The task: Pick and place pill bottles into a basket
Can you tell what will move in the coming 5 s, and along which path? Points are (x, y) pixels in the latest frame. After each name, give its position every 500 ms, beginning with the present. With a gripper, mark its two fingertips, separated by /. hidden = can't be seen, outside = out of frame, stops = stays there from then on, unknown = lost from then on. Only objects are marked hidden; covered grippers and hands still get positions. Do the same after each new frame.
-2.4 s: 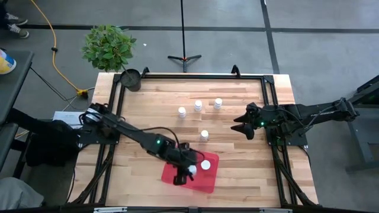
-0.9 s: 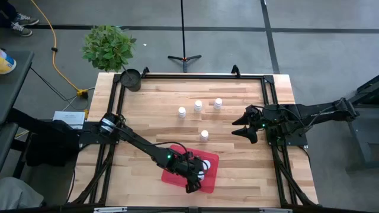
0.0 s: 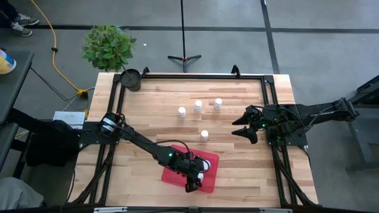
robot's left gripper: (199, 172)/(200, 181) (200, 170)/(202, 183) (208, 153)/(211, 166) (182, 119)/(184, 131) (181, 108)/(184, 118) (181, 101)/(186, 109) (177, 97)/(184, 104) (176, 103)/(185, 109) (178, 106)/(186, 111) (178, 106)/(186, 112) (176, 109)/(185, 115)

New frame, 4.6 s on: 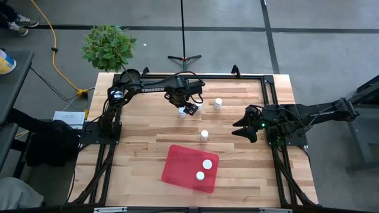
white pill bottle: (182, 112) (183, 112) (184, 112) (182, 114) (180, 115) (183, 110) (190, 107) (190, 123) (185, 138) hidden hidden
robot's left gripper: (178, 106)/(186, 112) (178, 109)/(186, 115) (180, 109)/(188, 114) (181, 110)/(186, 114) (177, 111)/(182, 115) (182, 106)/(187, 110) (184, 97)/(189, 102) (185, 119)/(188, 125) (182, 135)/(184, 143) (186, 150)/(188, 158) (190, 157)/(193, 164)

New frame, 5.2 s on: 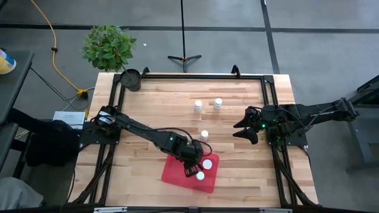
robot's left gripper: (193, 156)/(195, 164) (192, 152)/(194, 160) (193, 155)/(195, 162) (193, 156)/(195, 164) (192, 157)/(194, 166) (196, 156)/(198, 166) (197, 129)/(200, 140) (194, 109)/(199, 120) (194, 97)/(200, 107) (194, 94)/(201, 101) (194, 102)/(201, 108)

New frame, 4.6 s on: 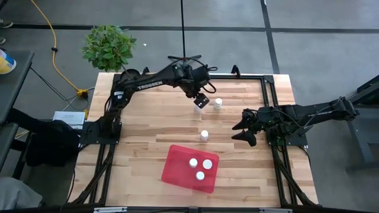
robot's left gripper: (195, 95)/(202, 102) (194, 101)/(201, 108) (197, 96)/(204, 101) (197, 99)/(204, 104) (196, 97)/(203, 104) (194, 97)/(202, 106) (195, 99)/(203, 108) (196, 99)/(204, 107) (195, 100)/(202, 109) (195, 102)/(203, 110) (197, 103)/(202, 109)

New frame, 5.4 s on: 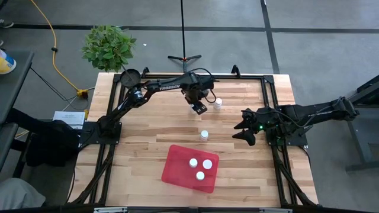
white pill bottle: (194, 109) (189, 107) (187, 104) (180, 105) (175, 116) (175, 143) hidden hidden hidden hidden hidden
robot's left gripper: (193, 105)/(197, 111) (188, 105)/(192, 110) (187, 100)/(191, 105) (181, 95)/(185, 99) (171, 109)/(173, 114) (168, 138)/(169, 146) (178, 156)/(179, 166) (183, 157)/(184, 166) (184, 162)/(186, 172) (187, 168)/(190, 177) (188, 174)/(192, 183)

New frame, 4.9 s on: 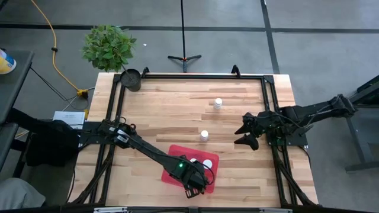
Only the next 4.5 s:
robot's left gripper: (188, 174)/(191, 182) (190, 171)/(193, 180) (190, 172)/(193, 182) (190, 173)/(193, 183) (191, 173)/(194, 183) (191, 172)/(194, 182) (192, 165)/(197, 180) (185, 166)/(189, 180) (184, 163)/(190, 178) (189, 144)/(198, 157)

